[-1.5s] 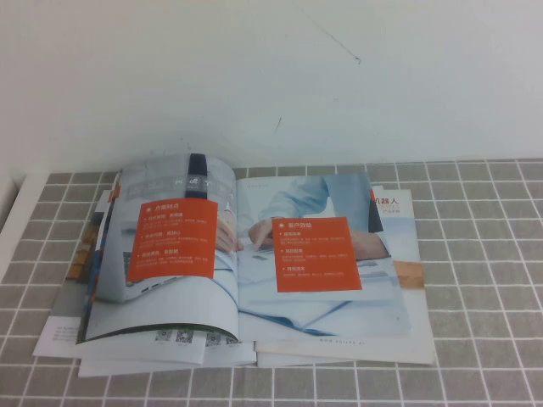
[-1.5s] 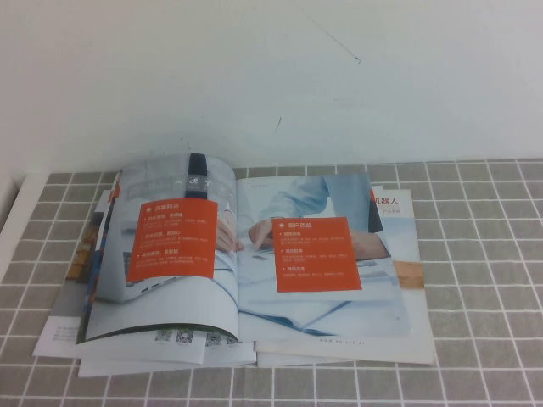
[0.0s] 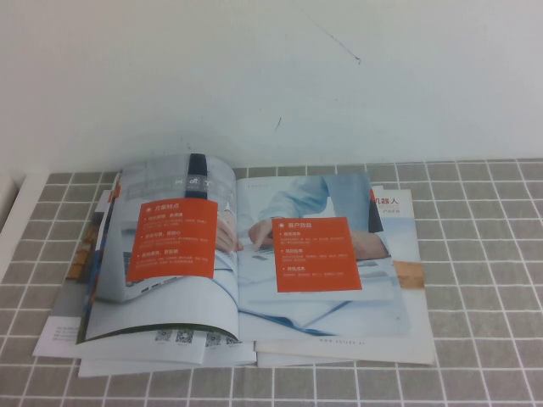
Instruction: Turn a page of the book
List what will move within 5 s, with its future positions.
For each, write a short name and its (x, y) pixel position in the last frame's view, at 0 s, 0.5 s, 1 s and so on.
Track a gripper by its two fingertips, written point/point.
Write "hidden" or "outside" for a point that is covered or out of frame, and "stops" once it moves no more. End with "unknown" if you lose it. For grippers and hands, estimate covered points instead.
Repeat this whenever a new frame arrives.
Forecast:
robot's left gripper: outside outside outside outside outside outside outside (67, 215)/(67, 215) (150, 226)/(150, 226) (204, 218)/(204, 218) (231, 259)/(231, 259)
robot's right gripper: outside outside outside outside outside outside outside outside (514, 265)/(529, 262) (424, 266)/(442, 267) (415, 258)/(433, 259)

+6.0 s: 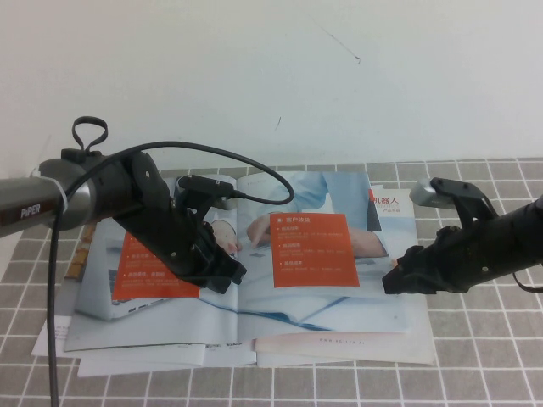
robot's right gripper: (391, 281)/(409, 281) (387, 285)/(405, 285) (374, 276)/(391, 276) (387, 278)/(404, 278) (387, 283)/(405, 282) (383, 289)/(401, 289) (382, 278)/(400, 278) (383, 272)/(400, 271) (389, 280)/(408, 280) (387, 298)/(408, 297) (378, 288)/(398, 289)

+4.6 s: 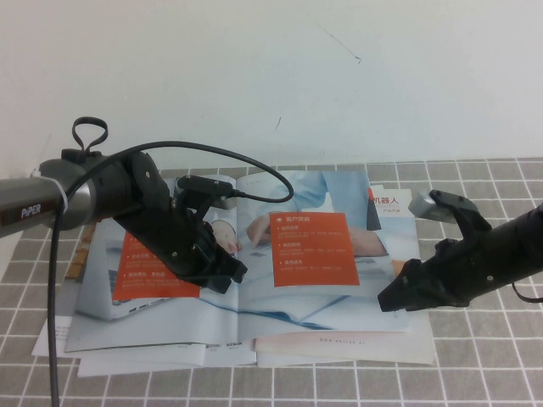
robot's right gripper: (386, 299)/(407, 299) (376, 285)/(395, 286) (387, 293)/(408, 292) (383, 291)/(403, 291) (379, 289)/(399, 288) (387, 297)/(409, 296) (377, 284)/(397, 284) (385, 295)/(406, 293) (376, 288)/(396, 288) (385, 292)/(405, 291) (385, 301)/(405, 299)

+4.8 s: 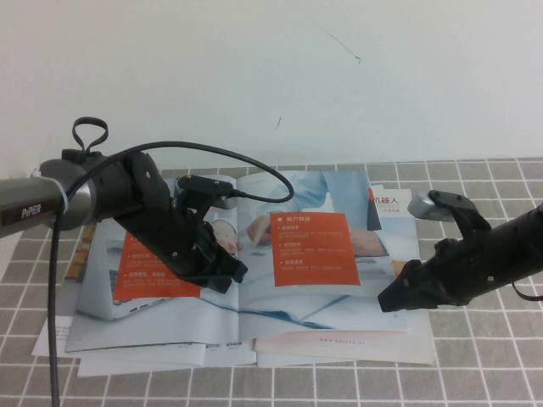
robot's right gripper: (386, 299)/(406, 297) (378, 293)/(398, 292) (386, 302)/(406, 300) (398, 309)/(419, 307) (389, 308)/(409, 308) (394, 310)/(415, 310) (394, 315)/(416, 318) (390, 309)/(412, 314) (391, 317)/(413, 322) (382, 313)/(403, 319) (382, 300)/(402, 305)

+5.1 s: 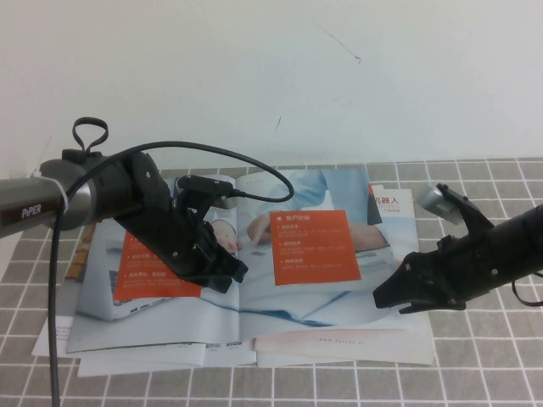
open book with orange text panels: (239, 257) (230, 254) (220, 252) (211, 250) (214, 249) stops
robot's left gripper: (224, 273)/(224, 273) (225, 273)/(225, 273) (227, 257)/(227, 257) (245, 185)/(245, 185) (191, 180)/(191, 180) (191, 178)/(191, 178) (193, 176)/(194, 176) (226, 164)/(227, 164) (252, 171)/(261, 169) (269, 185)/(278, 184) (273, 166)/(282, 164)
robot's right gripper: (381, 298)/(400, 302) (345, 233)/(357, 240) (292, 280)/(306, 279) (296, 292)/(311, 288) (270, 233)/(282, 228) (234, 199)/(246, 188) (241, 269)/(257, 254) (243, 278)/(259, 263) stops

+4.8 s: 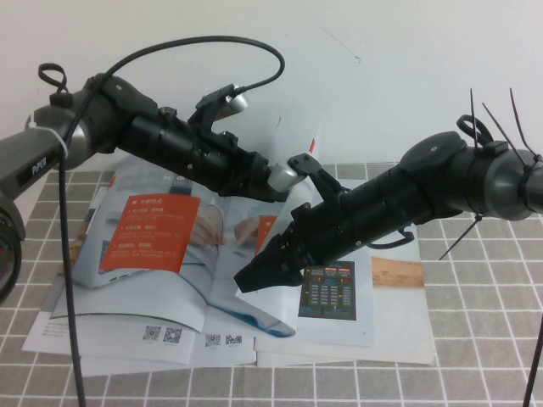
robot's left gripper: (273, 178)/(282, 176) (269, 172)/(278, 170) (277, 178)/(285, 176) (275, 182)/(284, 180) (275, 183)/(283, 181) (274, 183)/(283, 181) (248, 200)/(252, 200) (211, 206)/(212, 206) (211, 212)/(211, 212) (217, 211)/(217, 211) (221, 209)/(221, 209)
robot's right gripper: (244, 280)/(259, 265) (244, 280)/(259, 265) (244, 280)/(259, 266) (244, 280)/(259, 266) (244, 281)/(258, 267) (259, 275)/(269, 261) (368, 222)/(374, 222) (374, 267)/(374, 267) (428, 179)/(428, 179) (425, 196)/(425, 196) (391, 227)/(392, 227)

